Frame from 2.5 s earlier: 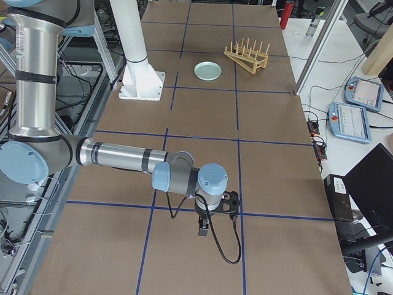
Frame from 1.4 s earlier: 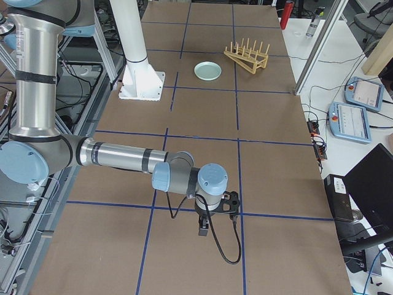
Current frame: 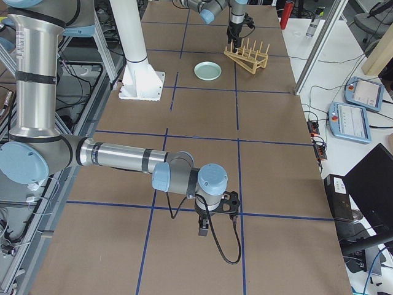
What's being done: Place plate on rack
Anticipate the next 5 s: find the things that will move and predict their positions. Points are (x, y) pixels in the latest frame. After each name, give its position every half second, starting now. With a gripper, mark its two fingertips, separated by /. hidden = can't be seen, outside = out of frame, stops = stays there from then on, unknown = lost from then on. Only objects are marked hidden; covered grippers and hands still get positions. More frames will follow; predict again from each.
pale green plate: (208, 71) (208, 71) (208, 71) (207, 71) (207, 71) (208, 70) (217, 61) (235, 45) (252, 29) (260, 28) (267, 27)
right gripper: (235, 50)/(229, 44) (227, 65)/(222, 58) (220, 79)/(215, 71) (217, 79)/(214, 74) (215, 79)/(213, 77) (215, 76)/(214, 74) (224, 62)/(223, 61) (240, 38)/(238, 38) (255, 16)/(253, 16) (262, 14)/(260, 15) (269, 13)/(267, 14)

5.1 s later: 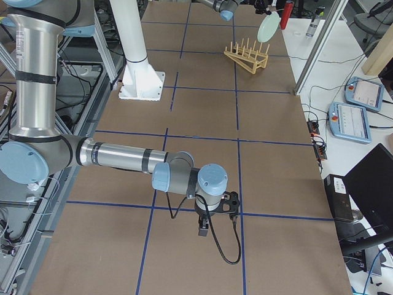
pale green plate: (268, 27) (267, 30) (266, 32) (263, 36) (259, 41) (259, 43) (260, 45) stops
right gripper: (270, 13)/(268, 14) (269, 15)/(267, 17) (268, 18)/(266, 19) (266, 22)/(264, 24) (261, 28)/(260, 29) (257, 29)/(254, 30) (253, 28)/(249, 30) (249, 28)/(244, 30) outside outside outside

